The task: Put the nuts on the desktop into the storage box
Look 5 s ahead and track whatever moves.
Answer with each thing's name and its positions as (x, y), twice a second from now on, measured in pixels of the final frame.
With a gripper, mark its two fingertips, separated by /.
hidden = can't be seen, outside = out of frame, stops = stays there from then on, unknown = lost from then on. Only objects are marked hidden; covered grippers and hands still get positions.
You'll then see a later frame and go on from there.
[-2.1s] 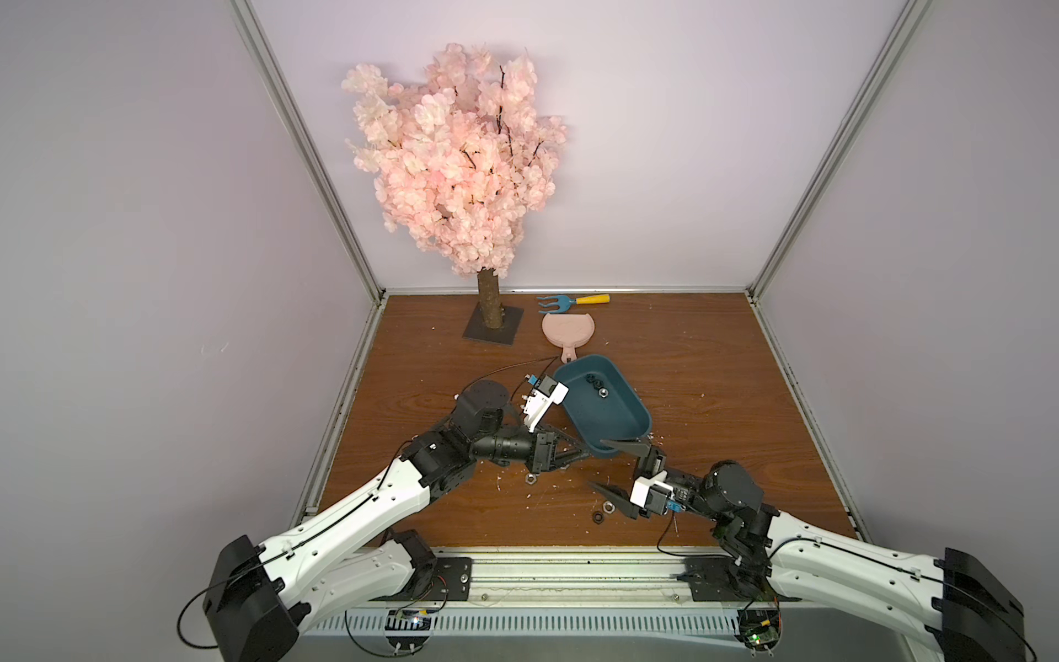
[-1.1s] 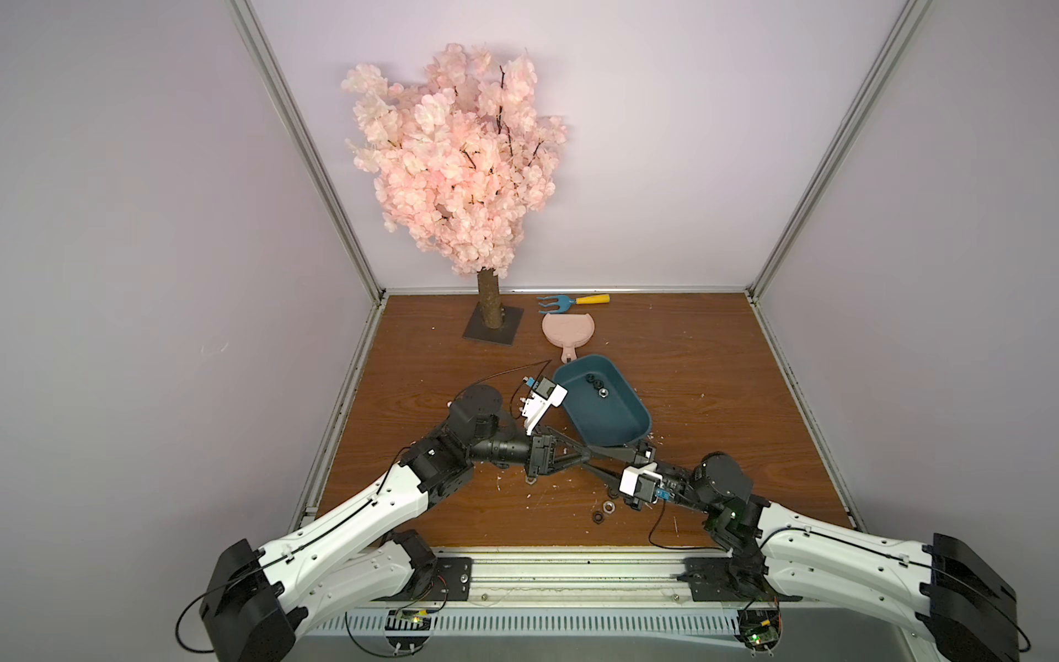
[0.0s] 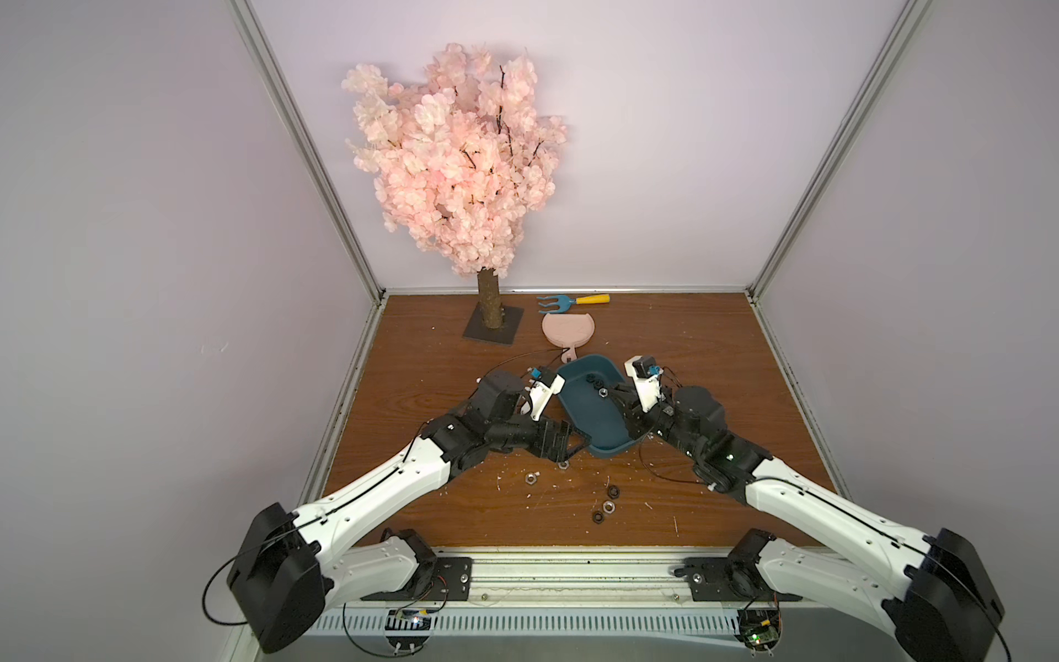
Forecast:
left gripper: (579, 425)/(591, 442) (577, 427)/(594, 444) (576, 427)/(592, 442) (576, 425)/(592, 440) (573, 427)/(589, 443) (565, 431)/(583, 442) (544, 430)/(563, 436) (529, 440)/(544, 445) (534, 448)/(553, 451) stops
right gripper: (614, 391)/(609, 397) (611, 399)/(606, 405) (612, 400)/(604, 407) (614, 401)/(606, 407) (615, 399)/(602, 407) (618, 390)/(598, 397) (622, 381)/(596, 392) (616, 418)/(588, 445) (606, 434)/(587, 484) stops

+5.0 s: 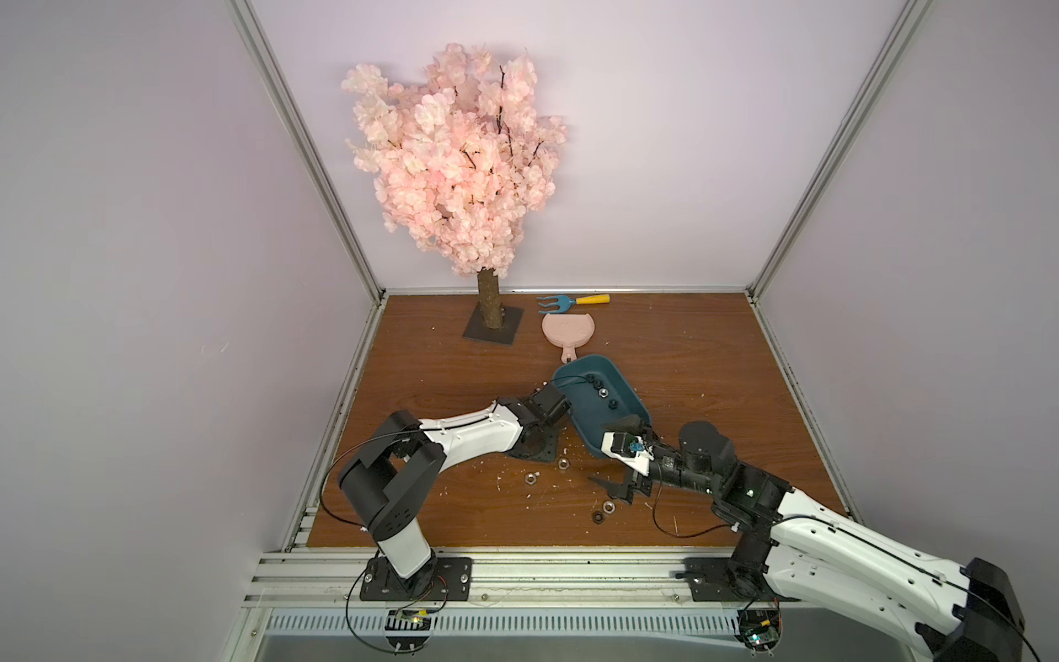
black nut: hidden hidden hidden (594, 435) (598, 442) (599, 442) (600, 442) (601, 442) (596, 426) (606, 414) hidden
left gripper: (536, 450)/(548, 453) (536, 450)/(546, 453) (556, 427)/(563, 432) (594, 432)/(596, 437) (598, 439)/(598, 445) (599, 439)/(599, 445) (600, 439)/(600, 445) (602, 437)/(603, 447) (586, 432)/(594, 443) (571, 449)/(587, 457) (571, 449)/(587, 462)
right gripper: (607, 429)/(587, 478) (609, 429)/(587, 478) (627, 435)/(602, 488) (619, 430)/(606, 478) (608, 433)/(598, 471) (605, 431)/(595, 461) (600, 433)/(594, 455) (599, 436)/(595, 448) (596, 422)/(592, 429) (607, 410)/(602, 417) (616, 414)/(607, 420)

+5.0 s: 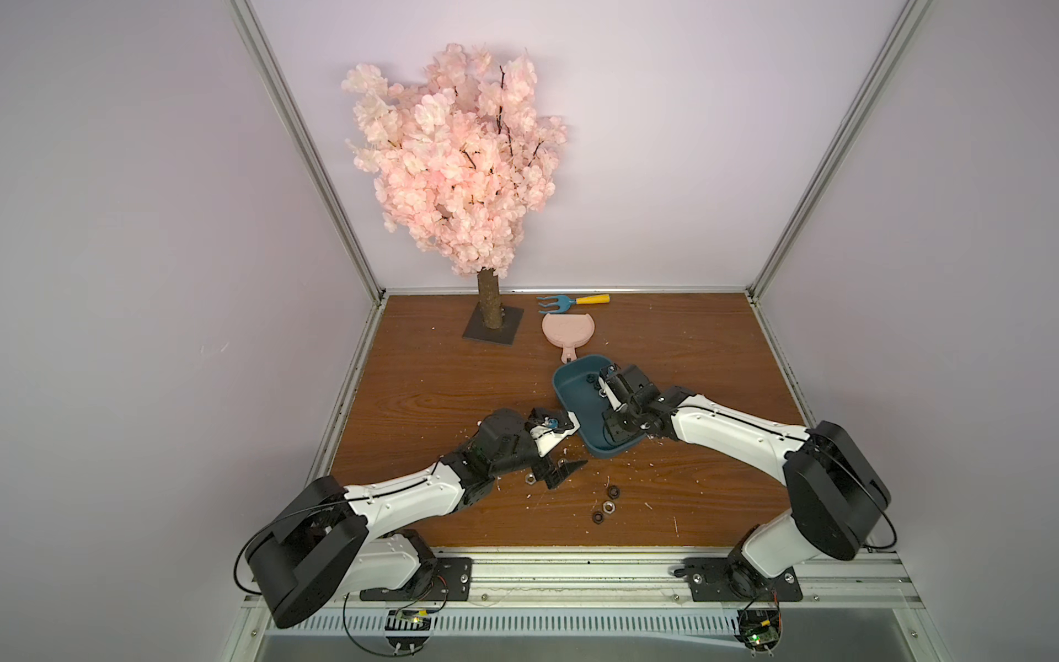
left gripper: (571, 449)/(587, 462) (571, 452)/(587, 467) (560, 439)/(578, 452) (549, 440)/(567, 447) (535, 452)/(553, 459) (529, 468)/(547, 473) (526, 475)/(546, 478) stops
right gripper: (616, 414)/(607, 420) (622, 410)/(614, 417) (624, 409)/(611, 417) (622, 402)/(603, 411) (621, 398)/(596, 415) (637, 393)/(602, 422) (658, 377)/(620, 414) (664, 377)/(624, 412) (665, 377)/(625, 412) (659, 379)/(619, 412) (634, 386)/(604, 412)

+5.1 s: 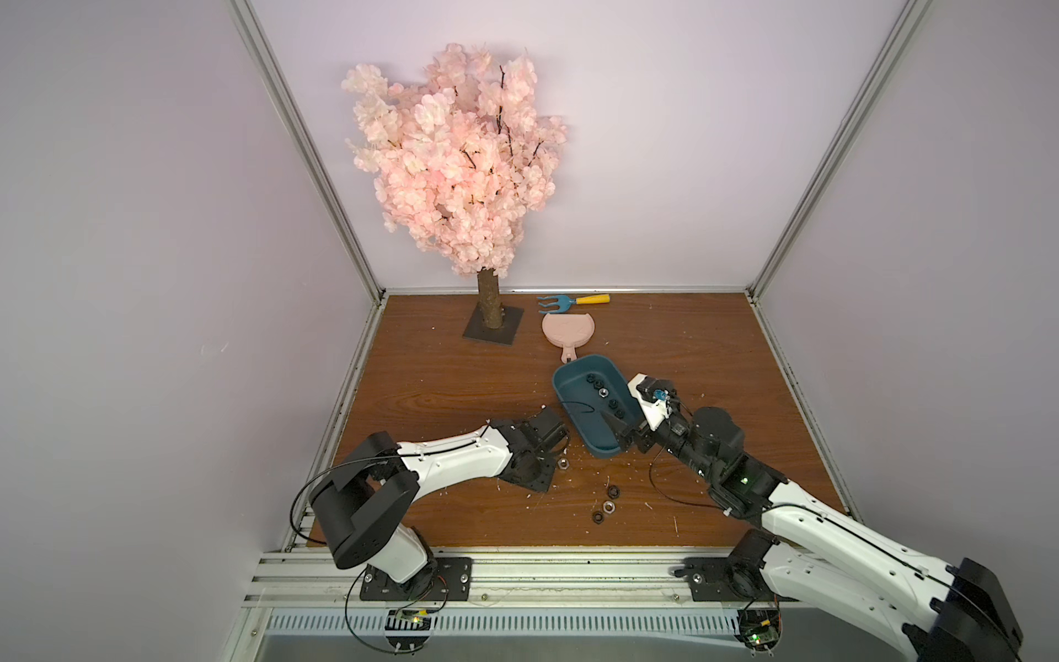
silver nut: hidden hidden (585, 446) (587, 449) (588, 450) (591, 450) (590, 450) (587, 445) (607, 401) hidden hidden
left gripper: (531, 475)/(541, 478) (558, 446)/(564, 451) (585, 443)/(586, 449) (587, 446)/(587, 453) (588, 447)/(589, 453) (591, 447)/(591, 453) (590, 446)/(591, 454) (587, 438)/(592, 455) (575, 429)/(589, 439) (571, 447)/(588, 458) (572, 452)/(589, 465)
right gripper: (630, 387)/(602, 412) (603, 430)/(584, 469) (587, 437)/(582, 486) (586, 436)/(581, 476) (586, 436)/(581, 469) (588, 439)/(585, 462) (589, 445)/(587, 455) (589, 440)/(585, 450) (611, 399)/(606, 406) (624, 411)/(618, 418) (629, 419)/(621, 425)

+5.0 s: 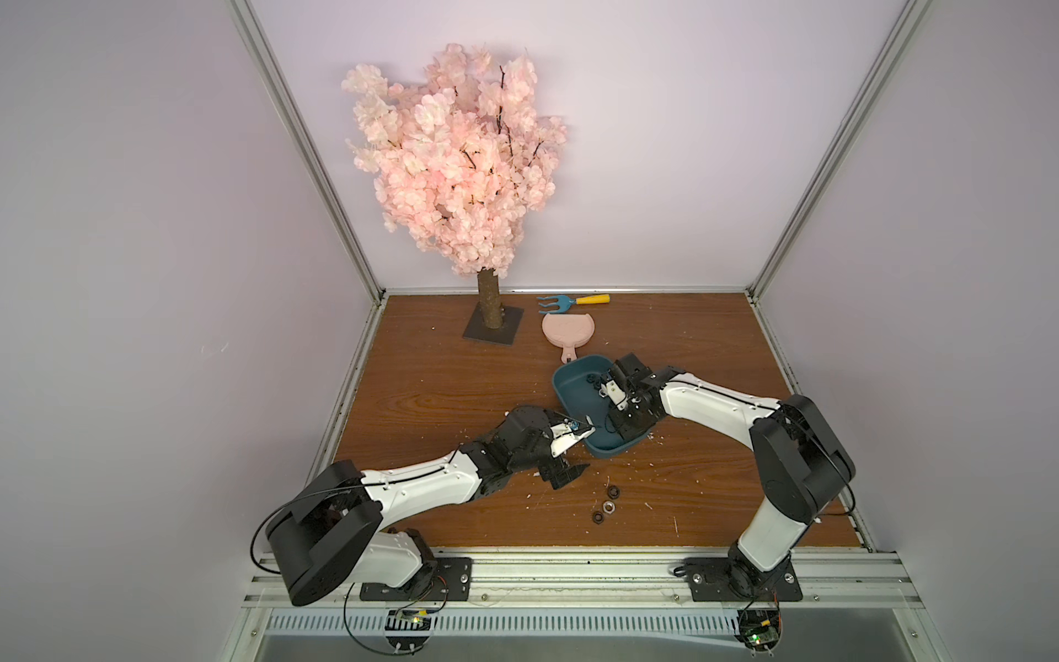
silver nut: (563, 463) (563, 463) (563, 463) hidden hidden hidden hidden hidden (586, 431) stops
left gripper: (572, 452)/(589, 465) (571, 453)/(587, 467) (571, 453)/(587, 468) (570, 453)/(586, 465) (562, 459)/(579, 468) (560, 460)/(570, 467) (562, 454)/(571, 461) (570, 436)/(576, 442) (585, 428)/(589, 437) stops
right gripper: (629, 419)/(620, 425) (632, 419)/(624, 425) (635, 409)/(619, 417) (668, 388)/(637, 398) (687, 370)/(645, 397) (681, 369)/(642, 402) (674, 371)/(638, 405) (654, 395)/(627, 438) (632, 413)/(617, 464) (613, 417)/(598, 462) (603, 418)/(591, 453)

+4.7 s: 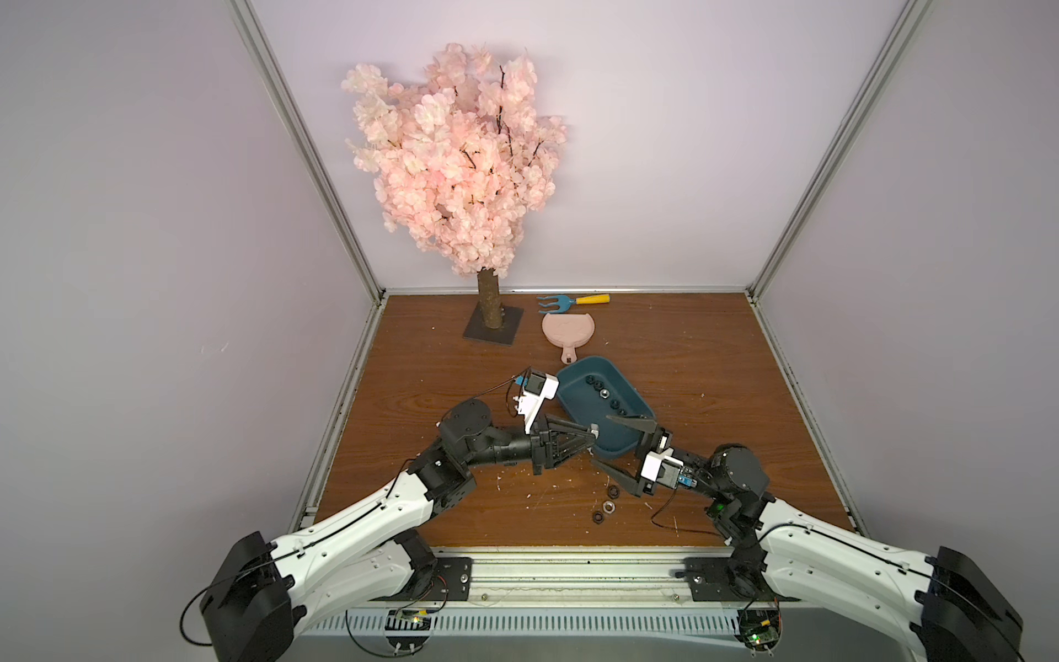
silver nut: (592, 430) (592, 432) (592, 431) (589, 419) (592, 386) (587, 382) hidden hidden hidden hidden hidden
left gripper: (591, 427)/(592, 437) (591, 429)/(592, 437) (589, 427)/(592, 437) (585, 423)/(596, 449) (573, 420)/(589, 441) (563, 416)/(581, 436) (563, 417)/(582, 435) (567, 417)/(584, 435) (568, 416)/(584, 434) (571, 413)/(587, 429) (580, 404)/(597, 415)
right gripper: (607, 417)/(592, 458) (599, 419)/(589, 449) (596, 424)/(590, 438) (592, 414)/(587, 424) (594, 383)/(589, 391) (590, 378)/(583, 385) (586, 382)/(580, 388) (585, 380)/(577, 387) (585, 378)/(574, 386) (597, 380)/(583, 388) (630, 388)/(613, 393)

